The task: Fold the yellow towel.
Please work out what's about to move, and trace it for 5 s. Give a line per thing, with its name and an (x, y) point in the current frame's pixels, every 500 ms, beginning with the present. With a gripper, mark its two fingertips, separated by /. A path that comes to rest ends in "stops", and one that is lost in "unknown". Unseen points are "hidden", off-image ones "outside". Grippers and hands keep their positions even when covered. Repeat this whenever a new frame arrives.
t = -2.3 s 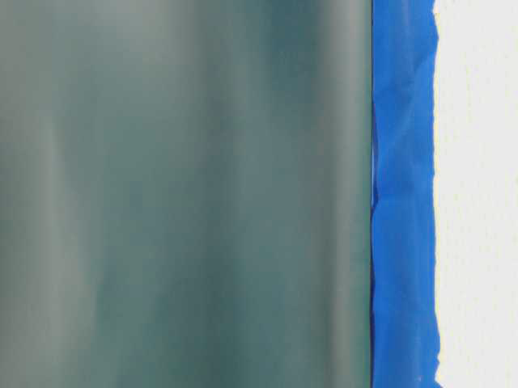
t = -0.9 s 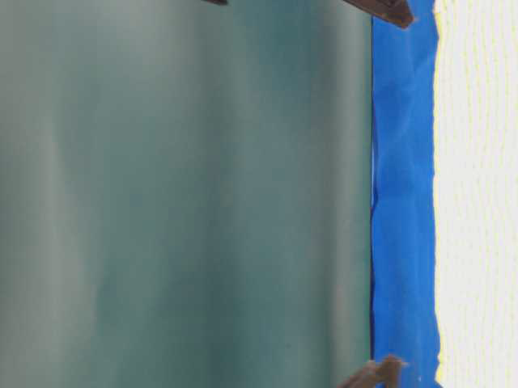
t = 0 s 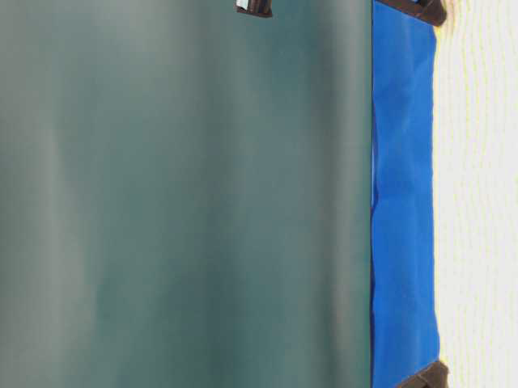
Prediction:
yellow checked towel: (478, 192) (463, 192) (458, 194) (461, 191) (500, 182) (512, 166) (512, 166) (512, 166) (512, 166) (512, 169) (511, 176)
left gripper: (448, 369)/(439, 361) (414, 371)/(407, 364) (404, 374)/(396, 366) outside outside outside outside outside outside outside outside
right gripper: (445, 18)/(439, 25) (408, 21)/(401, 28) (400, 17)/(393, 23) (411, 0)/(407, 1) outside outside outside outside outside outside outside

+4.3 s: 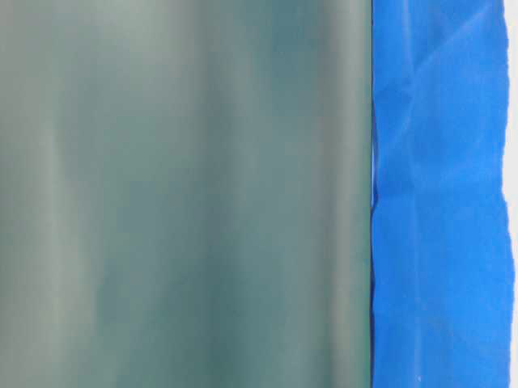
yellow checked towel: (512, 166) (511, 173) (503, 181) (467, 186) (431, 191) (425, 205) (425, 148) (409, 42) (421, 40) (438, 83) (457, 166)
left gripper: outside outside outside outside outside (395, 373)/(386, 367) (415, 175)/(402, 164) (364, 0)/(352, 0) (352, 0)/(340, 0) (516, 21)/(514, 17) (516, 199)/(516, 191)
right gripper: outside outside outside outside outside (323, 55)/(316, 61) (299, 95)/(293, 101) (298, 94)/(292, 99) (307, 92)/(301, 97) (332, 142)/(327, 149) (353, 204)/(347, 209)

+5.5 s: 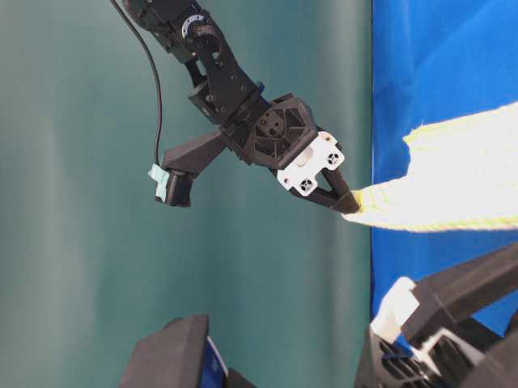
yellow checked towel: (457, 174) (461, 192) (468, 199) (468, 199) (468, 199) (468, 199) (468, 199) (468, 199) (461, 198) (450, 196) (443, 196)
left gripper: (516, 234)/(516, 226) (491, 285)/(475, 262) (416, 349)/(381, 309) (367, 334)/(345, 309) (370, 295)/(354, 280) (372, 257)/(363, 250) (416, 242)/(411, 234) (424, 245)/(420, 238) (407, 244)/(403, 238) (380, 243)/(375, 239) (363, 248)/(357, 243)
right gripper: (359, 208)/(354, 213) (345, 197)/(339, 203) (310, 141)/(300, 148) (307, 96)/(296, 105) (343, 115)/(334, 123) (380, 135)/(372, 140) (421, 150)/(416, 156) (424, 151)/(419, 157) (409, 148)/(404, 154) (385, 143)/(380, 149) (372, 138)/(367, 144)

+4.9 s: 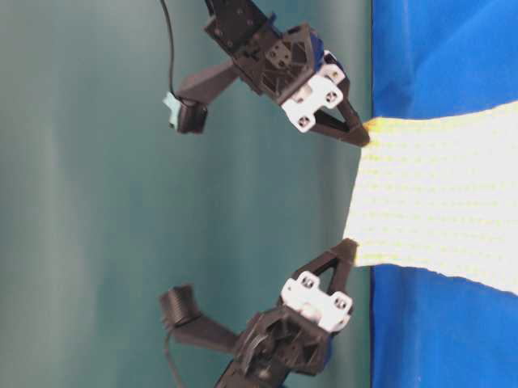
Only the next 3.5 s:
yellow checked towel: (441, 196) (450, 195) (487, 190) (501, 196) (503, 195) stops
left gripper: (357, 244)/(351, 239) (395, 266)/(389, 260) (488, 295)/(478, 286) (516, 319)/(516, 311) (516, 332)/(516, 323) (516, 350)/(510, 327) (514, 386)/(481, 382) outside
right gripper: (369, 141)/(364, 146) (391, 124)/(386, 130) (463, 95)/(454, 106) (516, 89)/(516, 99) (516, 87)/(516, 97) (512, 72)/(509, 84) (490, 53)/(476, 65) outside

